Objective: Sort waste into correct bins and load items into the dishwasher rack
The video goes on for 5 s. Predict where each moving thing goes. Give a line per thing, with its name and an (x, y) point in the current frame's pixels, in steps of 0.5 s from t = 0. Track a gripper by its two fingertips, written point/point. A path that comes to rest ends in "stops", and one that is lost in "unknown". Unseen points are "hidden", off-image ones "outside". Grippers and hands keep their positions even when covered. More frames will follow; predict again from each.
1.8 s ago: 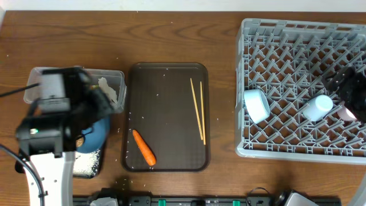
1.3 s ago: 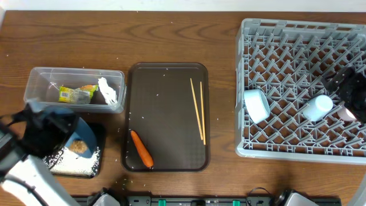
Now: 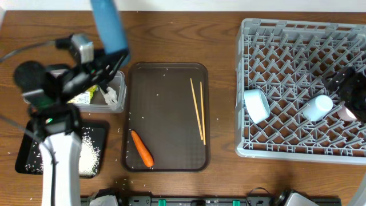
blue plate: (109, 26) (216, 20) (265, 48) (259, 53) (251, 57) (248, 58) (254, 55) (257, 54) (253, 52) (250, 50) (250, 50)
robot's left gripper: (130, 45)/(130, 46) (224, 30)/(224, 30) (267, 55)/(267, 55) (264, 54)/(264, 54) (255, 55)/(261, 54) (241, 50)/(245, 49) (263, 57)/(265, 58) (258, 59)/(269, 58) (232, 59)/(244, 55) (219, 59)/(235, 53) (163, 95)/(185, 97)

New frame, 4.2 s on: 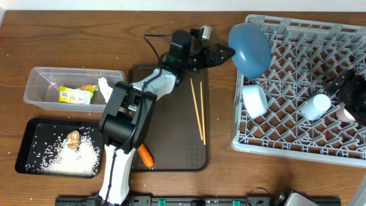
orange carrot: (142, 149) (142, 149) (142, 149) (142, 149) (139, 154) (101, 150) (82, 157) (79, 162) stops
robot's left gripper: (224, 56)/(237, 51) (196, 72)/(218, 67) (150, 118)/(171, 119) (133, 151)/(148, 148) (140, 155)/(145, 153) (99, 152)/(103, 147) (72, 162)/(76, 154) (71, 157)/(83, 137) (78, 121)/(108, 110) stops
robot's right gripper: (325, 83)/(346, 104) (325, 83)/(346, 104) (294, 85)/(314, 96) (277, 88)/(300, 94) (277, 88)/(301, 94) (277, 88)/(301, 94) (277, 89)/(301, 96) (241, 89)/(264, 87) (193, 101)/(209, 98) (188, 110)/(200, 109) (194, 113)/(194, 113)

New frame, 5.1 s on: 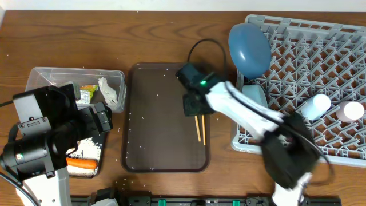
wooden chopstick: (195, 110) (289, 77) (300, 88) (296, 94) stops
wooden chopstick: (202, 113) (202, 113) (202, 113) (202, 113) (202, 113) (202, 113) (199, 114) (210, 96) (276, 69) (288, 83) (295, 95)
robot's right gripper: (196, 109)/(196, 109) (289, 80)/(289, 80) (302, 87)/(302, 87) (298, 93)/(308, 94) (226, 86)/(238, 84) (196, 109)/(206, 108) (196, 114)/(202, 114) (196, 112)/(196, 112) (284, 72)/(284, 72) (307, 84)/(307, 84) (293, 81)/(307, 84)

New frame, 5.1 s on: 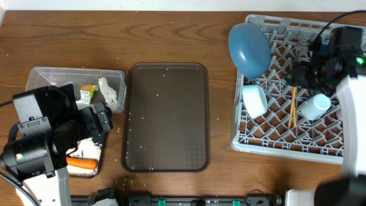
robot's left gripper: (79, 121)/(110, 111) (79, 121)/(110, 111) (79, 121)/(110, 111) (79, 121)/(110, 111) (79, 121)/(110, 111) (79, 121)/(110, 111) (80, 121)/(110, 111) (73, 105)/(110, 101) (78, 117)/(113, 114) (96, 114)/(126, 113) (101, 116)/(130, 115)
robot's right gripper: (285, 76)/(302, 79) (257, 95)/(288, 86) (292, 110)/(341, 94) (263, 121)/(298, 109) (253, 129)/(284, 117) (250, 127)/(280, 115) stops

